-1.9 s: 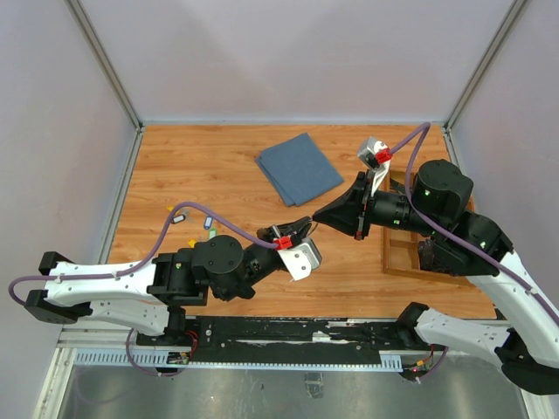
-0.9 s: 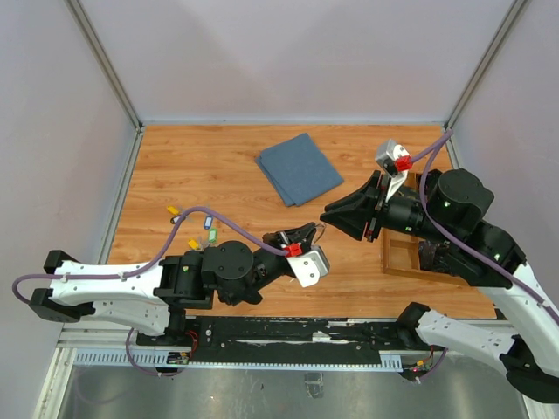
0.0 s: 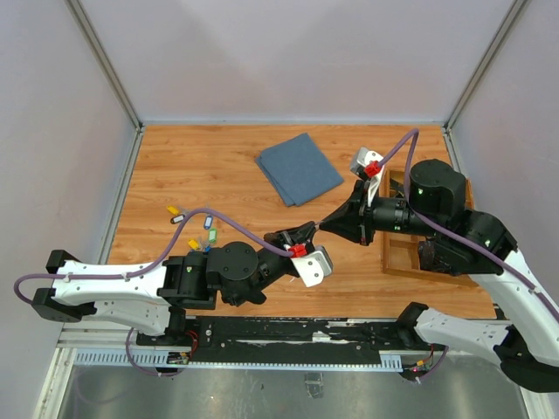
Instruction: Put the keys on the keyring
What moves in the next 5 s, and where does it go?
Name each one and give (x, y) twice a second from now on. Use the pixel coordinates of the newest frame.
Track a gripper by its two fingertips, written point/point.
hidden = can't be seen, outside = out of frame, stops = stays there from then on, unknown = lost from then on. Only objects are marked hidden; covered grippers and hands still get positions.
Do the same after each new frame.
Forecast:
large metal keyring with clips: (314, 236) (314, 233) (314, 233) (315, 233) (316, 233) (312, 235) (310, 237) (311, 231) (308, 233) (302, 240) (294, 246)
robot's left gripper: (315, 225)/(316, 227) (312, 217)/(324, 241) (312, 224)/(320, 242) (303, 217)/(313, 239) (303, 216)/(311, 232) (297, 211)/(306, 228) (295, 205)/(305, 224) (293, 205)/(302, 223) (290, 204)/(299, 221) (285, 225)/(295, 240) (280, 221)/(292, 237)
robot's right gripper: (320, 223)/(321, 221) (325, 221)/(326, 220) (334, 233)/(334, 232) (331, 236)/(331, 235) (329, 230)/(329, 229) (324, 228)/(324, 228) (325, 221)/(325, 221) (324, 218)/(324, 217) (320, 214)/(321, 213) (316, 217)/(316, 216) (307, 227)/(307, 226)

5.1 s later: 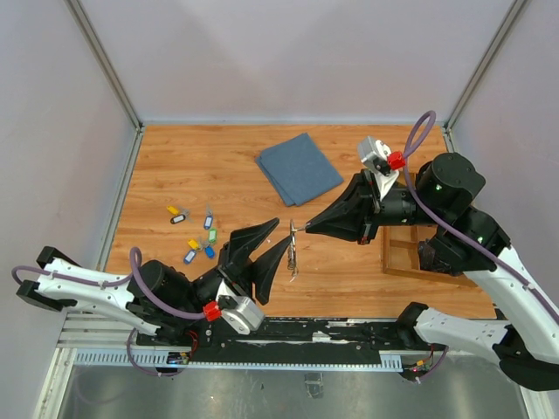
large metal keyring with clips: (293, 247) (290, 250) (295, 223) (293, 229) (294, 240) (299, 242) (298, 247) stops
robot's left gripper: (280, 222)/(293, 238) (284, 224)/(296, 240) (288, 209)/(298, 223) (283, 207)/(294, 221) (287, 209)/(297, 222) (293, 216)/(298, 222) (296, 219)/(297, 221) stops
robot's right gripper: (306, 227)/(306, 226) (299, 221)/(299, 221) (307, 203)/(307, 202) (305, 208)/(305, 208) (303, 213)/(303, 212) (300, 215)/(300, 215) (300, 219)/(300, 218) (300, 218)/(300, 217) (301, 217)/(301, 216) (308, 214)/(308, 208) (303, 217)/(302, 211)

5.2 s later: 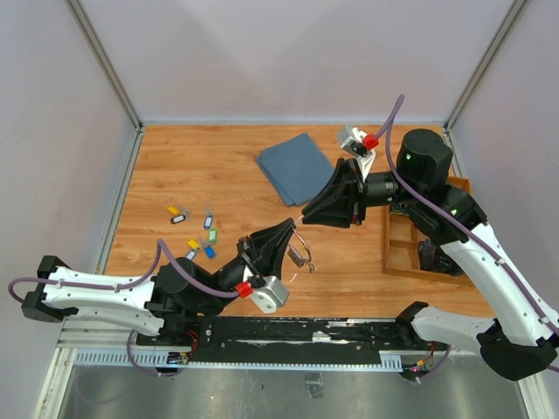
large metal keyring with clips: (300, 248) (296, 240) (301, 228) (309, 223) (306, 226) (303, 230) (301, 231) hidden hidden (302, 232) hidden
robot's left gripper: (296, 223)/(297, 225) (295, 224)/(296, 225) (289, 212)/(305, 234) (285, 205)/(305, 228) (311, 217)/(322, 233) (304, 213)/(311, 221) stops
robot's right gripper: (302, 219)/(302, 213) (298, 222)/(298, 221) (310, 206)/(310, 205) (317, 200)/(317, 200) (312, 208)/(312, 208) (314, 213)/(314, 212) (311, 215)/(312, 215) stops

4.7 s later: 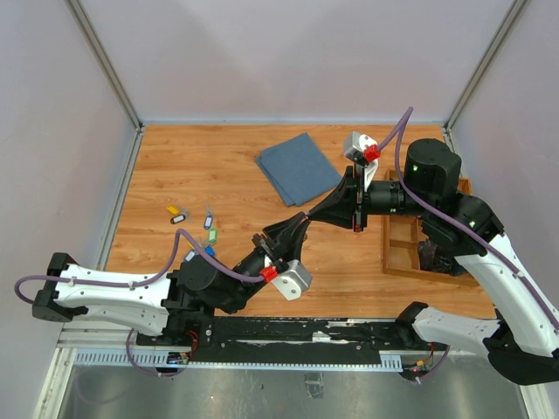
large metal keyring with clips: (302, 232) hidden hidden (302, 232) (305, 241) (279, 275) (252, 273) stops
robot's left gripper: (306, 214)/(310, 220) (306, 214)/(311, 220) (308, 216)/(311, 218) (309, 217)/(309, 217) (309, 217)/(309, 217) (303, 212)/(303, 212) (257, 181)/(265, 185) (219, 184)/(228, 185) (193, 188)/(205, 188) (184, 194)/(197, 194) (185, 198)/(198, 198)
robot's right gripper: (308, 214)/(308, 214) (308, 213)/(309, 213) (308, 213)/(309, 213) (308, 214)/(309, 213) (316, 215)/(317, 208) (322, 208)/(326, 202) (311, 244)/(317, 239) (270, 266)/(276, 260) (249, 283)/(255, 277) (252, 287)/(259, 280) (247, 291)/(254, 284)

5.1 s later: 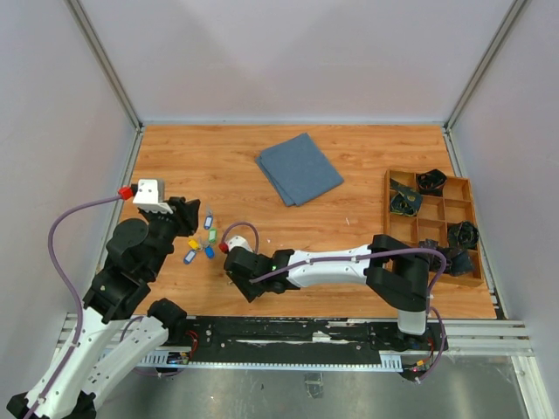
large metal keyring with clips: (249, 272) (249, 272) (258, 272) (277, 269) (287, 256) (278, 263) (285, 270) (280, 265) (291, 262) (314, 254) (322, 254)
key with yellow tag: (196, 244) (196, 244) (196, 244) (196, 244) (196, 244) (196, 244) (196, 244) (196, 244) hidden hidden (293, 245)
key with green tag: (212, 237) (212, 237) (212, 237) (212, 237) (212, 237) (212, 237) (212, 237) (212, 237) (234, 238) (277, 240) (306, 241)
key with plain blue tag: (208, 250) (208, 250) (208, 250) (208, 250) (208, 250) (208, 250) (208, 250) (208, 250) (228, 251) (270, 254) (297, 256)
robot's left gripper: (186, 198)/(198, 198) (187, 200)/(200, 201) (187, 199)/(199, 200) (200, 196)/(222, 205) (213, 201)/(237, 205) (164, 218)/(187, 206) (176, 255)/(193, 239) (184, 250)/(200, 236) (215, 241)/(221, 237) (284, 239)/(289, 238) (265, 214)/(289, 215)
robot's right gripper: (246, 292)/(256, 283) (243, 293)/(253, 288) (255, 291)/(256, 291) (288, 264)/(289, 264) (297, 261)/(298, 261) (284, 256)/(284, 256) (288, 265)/(288, 265) (289, 266)/(290, 266) (295, 264)/(295, 263) (331, 250)/(331, 250) (333, 250)/(333, 250)

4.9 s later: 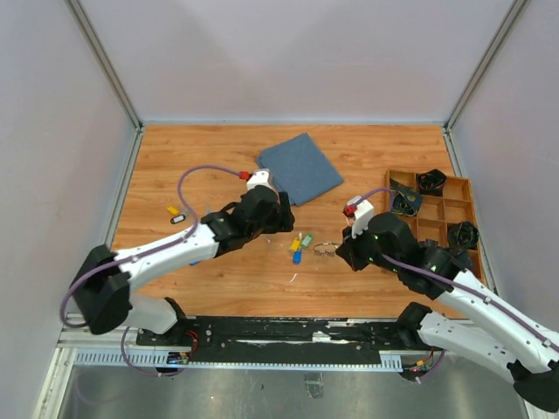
large metal keyring with clips: (326, 250) (302, 272) (301, 273) (305, 259) (304, 255) (303, 256) hidden hidden (310, 250) (312, 246) (311, 243)
robot's left gripper: (269, 219)/(293, 218) (245, 215)/(269, 225) (263, 217)/(281, 236) (286, 219)/(302, 250) (300, 230)/(312, 262) (309, 245)/(314, 264) (310, 248)/(312, 256) (312, 248)/(312, 250) (311, 240)/(312, 242) (314, 235)/(315, 237) (311, 233)/(312, 234)
robot's right gripper: (337, 250)/(338, 250) (318, 268)/(318, 268) (311, 263)/(311, 262) (311, 250)/(312, 250) (313, 255)/(313, 254) (314, 258)/(314, 258) (314, 259)/(314, 259) (315, 257)/(316, 255) (322, 241)/(326, 233) (318, 235)/(321, 229) (319, 235)/(323, 230)

